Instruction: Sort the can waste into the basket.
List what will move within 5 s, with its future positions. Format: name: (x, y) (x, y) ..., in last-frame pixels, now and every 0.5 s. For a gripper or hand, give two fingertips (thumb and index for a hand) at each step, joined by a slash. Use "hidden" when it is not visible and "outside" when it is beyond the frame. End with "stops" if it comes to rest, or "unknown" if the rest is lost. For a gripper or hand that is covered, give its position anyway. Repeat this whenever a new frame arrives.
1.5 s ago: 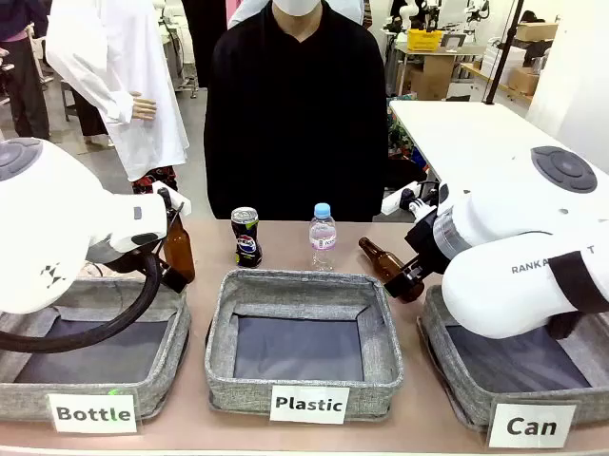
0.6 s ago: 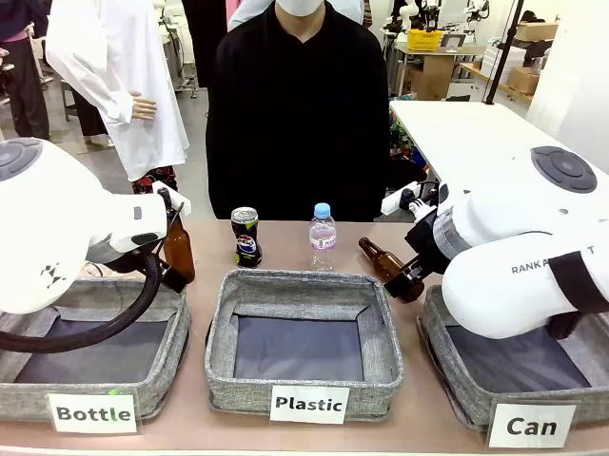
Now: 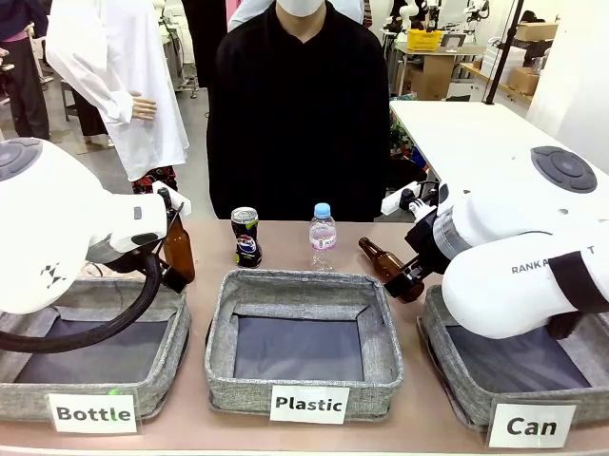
brown glass bottle: (393, 272) (393, 272) (393, 272) (393, 272) (393, 272) (393, 272) (393, 272) (394, 269) (388, 236) (332, 145) (260, 127)
hand on the left: outside outside outside outside outside outside outside outside outside (293, 143)/(296, 163) (267, 109)/(266, 142)
hand on the right: outside outside outside outside outside outside (350, 219)/(364, 227) (373, 262)/(405, 266) (373, 231)/(391, 240) (329, 135)/(326, 159) (285, 135)/(282, 142)
robot's left gripper: (181, 290)/(148, 268) (195, 275)/(160, 257) (135, 236)/(114, 236) outside outside outside stops
robot's right gripper: (419, 267)/(387, 290) (424, 253)/(390, 271) (473, 237)/(446, 226) (595, 239)/(607, 204) (599, 290)/outside outside (585, 243)/(580, 222) (574, 234)/(564, 224) (545, 223)/(537, 225) (512, 225)/(509, 243) (486, 227)/(482, 242)

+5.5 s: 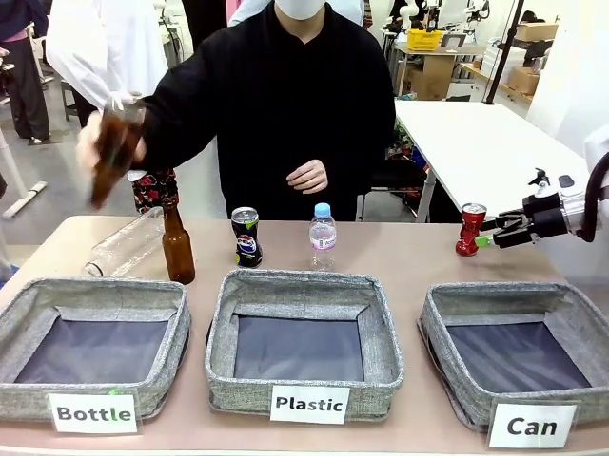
red crushed can: (470, 230) (470, 230) (470, 230) (470, 230) (469, 228) (478, 228) (515, 226) (552, 225) (588, 296) (583, 288) (538, 323)
brown glass bottle: (116, 153) (84, 318) (98, 327) (102, 319) stops
hand on the left: (142, 150)/(96, 163) (109, 302)/(91, 336) (111, 269)/(94, 287) (167, 179)/(155, 187) outside outside outside outside outside outside outside
hand on the right: (294, 172)/(287, 178) (298, 177)/(292, 187) (290, 184)/(285, 195) (288, 190)/(281, 200) (278, 189)/(271, 197) (276, 191)/(269, 200) (290, 192)/(285, 201) (304, 193)/(300, 201) (324, 202)/(344, 223) (315, 219)/(329, 248) (335, 222)/(340, 253)
robot's right gripper: (479, 230)/(475, 242) (476, 229)/(473, 241) (473, 230)/(471, 240) (466, 220)/(461, 229) (457, 219)/(454, 223) (455, 220)/(453, 223) (459, 212)/(459, 212) (516, 234)/(516, 234) (562, 326)/(562, 326) (547, 292)/(578, 316) (526, 281)/(550, 307)

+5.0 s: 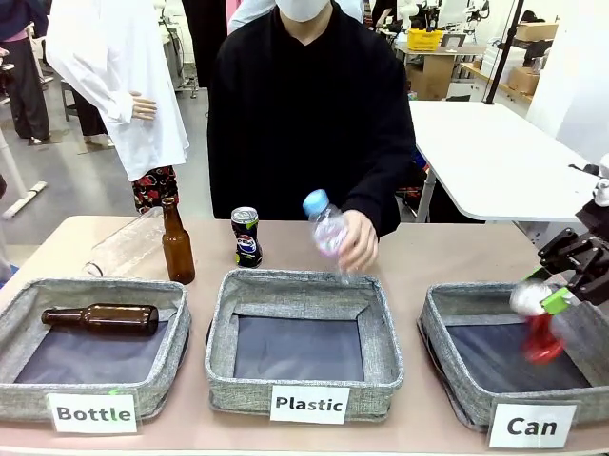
red crushed can: (538, 323) (530, 355) (543, 363) (540, 353) stops
brown glass bottle: (177, 244) (177, 244) (177, 244) (177, 244) (177, 244) (177, 244) (177, 244) (177, 244) (177, 244) (177, 243) (147, 232)
small water bottle with blue cap: (333, 237) (311, 305) (315, 336) stops
hand on the left: outside outside outside outside outside outside outside (220, 183)/(211, 192) (206, 225)/(184, 229) (196, 253)/(164, 256) (154, 224)/(127, 250)
hand on the right: (335, 222)/(340, 253) (321, 285)/(317, 310) (325, 252)/(324, 265) (329, 201)/(336, 215) outside outside outside outside outside outside outside
robot's left gripper: outside outside outside outside outside outside outside (111, 206)/(85, 241) (119, 191)/(89, 227) (61, 159)/(38, 202) outside
robot's right gripper: (526, 281)/(550, 307) (527, 282)/(550, 303) (528, 208)/(568, 189) (514, 213)/(542, 186) (522, 206)/(555, 178) stops

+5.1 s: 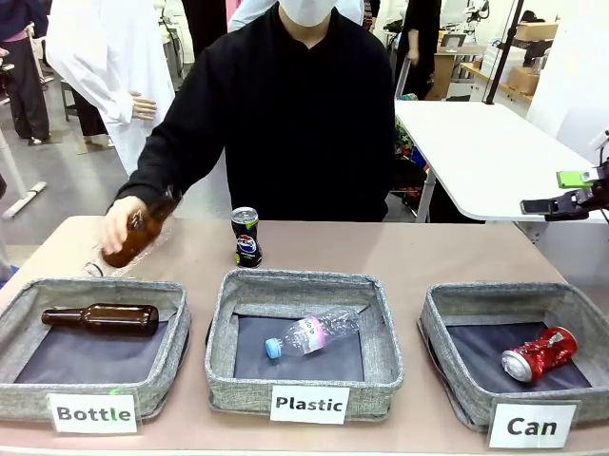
brown glass bottle: (140, 230) (90, 323) (100, 348) stops
large clear plastic bottle: (131, 245) (131, 245) (131, 245) (131, 245) (131, 245) (131, 245) (131, 245) (134, 245) (126, 244) (189, 252) (270, 261)
hand on the left: (144, 217)/(118, 249) (105, 300)/(76, 339) (110, 313)/(91, 347) (176, 189)/(169, 199) (228, 168)/(225, 180) (230, 167)/(229, 179) (234, 167)/(232, 179) (186, 208)/(169, 212) (156, 239)/(112, 234) (219, 242)/(181, 247) (304, 238)/(281, 258)
robot's left gripper: outside outside outside outside (48, 166)/(12, 202) (177, 210)/(142, 230) (177, 209)/(143, 230) (185, 198)/(157, 196) (138, 164)/(131, 151) outside outside

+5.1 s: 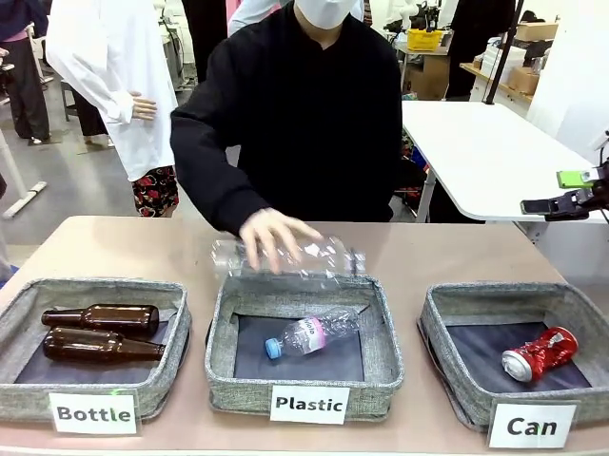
small water bottle with blue cap: (314, 333) (314, 333) (313, 320) stops
large clear plastic bottle: (286, 263) (319, 348) (302, 352) stops
hand on the left: (322, 237)/(301, 260) (356, 327)/(333, 349) (308, 330)/(298, 343) (252, 224)/(238, 233) outside outside outside outside outside outside outside
robot's left gripper: outside outside/(12, 201) outside/(22, 201) outside (139, 230)/(141, 223) (210, 248)/(206, 235) (216, 250)/(210, 234) (227, 247)/(222, 228) (236, 252)/(233, 232) (248, 253)/(246, 232) (261, 240)/(261, 238)

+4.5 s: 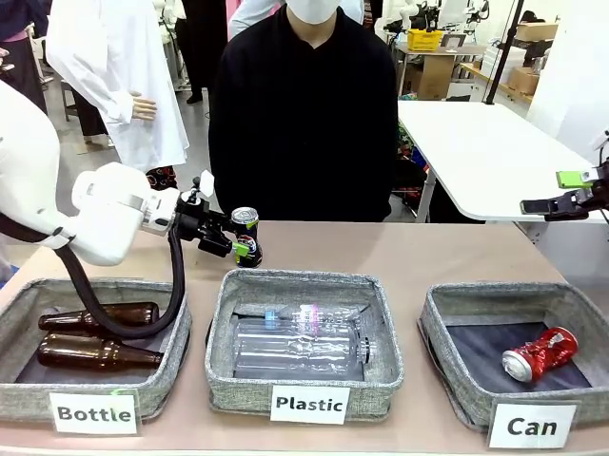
black Pepsi can: (246, 237) (247, 237) (243, 231) (214, 211) (173, 222) (211, 225) (248, 228) (368, 238) (489, 248) (531, 255) (533, 269)
robot's left gripper: (248, 253)/(246, 232) (261, 240)/(261, 238) (262, 243)/(262, 235) (243, 204)/(243, 204) (192, 245)/(192, 245) (171, 269)/(171, 269) (260, 251)/(260, 251) (452, 221)/(452, 221) (545, 269)/(545, 269) (548, 269)/(548, 269) (566, 296)/(547, 270)
robot's right gripper: (522, 207)/(555, 178) (522, 207)/(555, 178) (522, 207)/(555, 178) (522, 207)/(556, 178) (522, 206)/(556, 178) (522, 207)/(555, 178) (537, 226)/(564, 201) outside outside outside outside

